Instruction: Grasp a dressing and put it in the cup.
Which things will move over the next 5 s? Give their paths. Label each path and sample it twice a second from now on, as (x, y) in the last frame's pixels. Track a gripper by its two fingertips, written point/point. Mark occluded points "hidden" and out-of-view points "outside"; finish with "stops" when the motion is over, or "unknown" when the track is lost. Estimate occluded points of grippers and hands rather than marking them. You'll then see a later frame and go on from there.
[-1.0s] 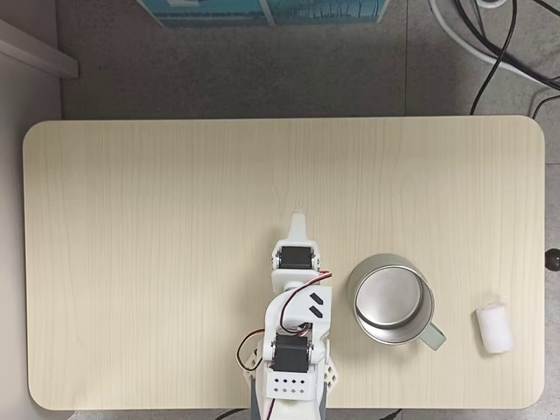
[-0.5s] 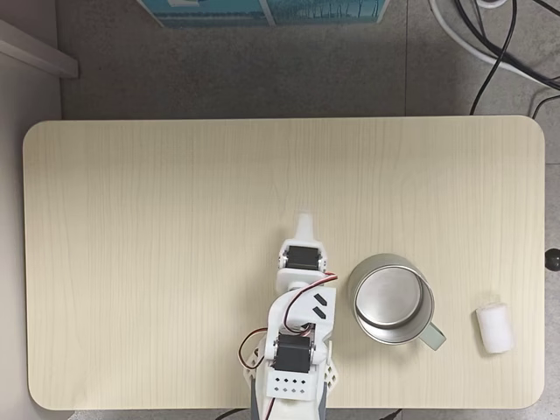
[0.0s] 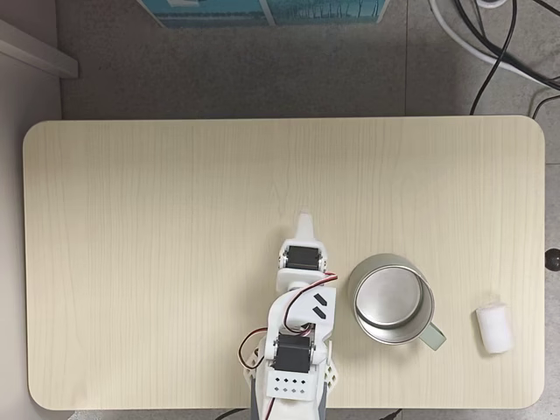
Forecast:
white gauze roll: (494, 328) (494, 328) (494, 328) (494, 328) (494, 328) (494, 328) (494, 328) (494, 328) (493, 328) (495, 335) (504, 348)
white robot gripper: (305, 211)/(304, 216) (316, 226)/(315, 231) (326, 241)/(325, 246) (337, 256)/(335, 262) (436, 273)/(431, 279) (508, 304)/(491, 317) (530, 309)/(491, 332) (516, 315)/(482, 337) (511, 323)/(483, 338) (507, 333)/(488, 342) (512, 346)/(498, 352)

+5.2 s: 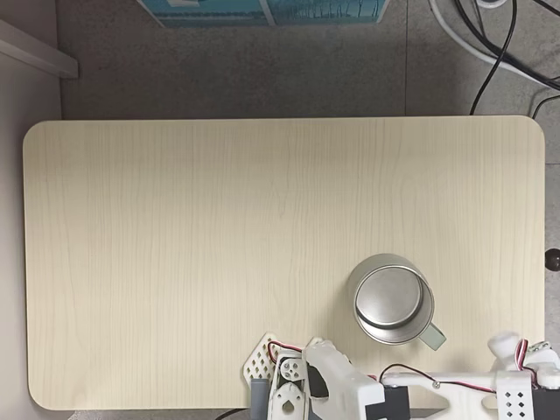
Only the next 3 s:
white gauze roll: (509, 354) (510, 365) (479, 344) (444, 322) (409, 302) (398, 301) (394, 305)
white robot gripper: (516, 353)/(503, 357) (518, 363)/(505, 367) (490, 342)/(475, 348) (454, 319)/(439, 327) (417, 297)/(404, 307) (416, 288)/(395, 305) (424, 282)/(394, 308)

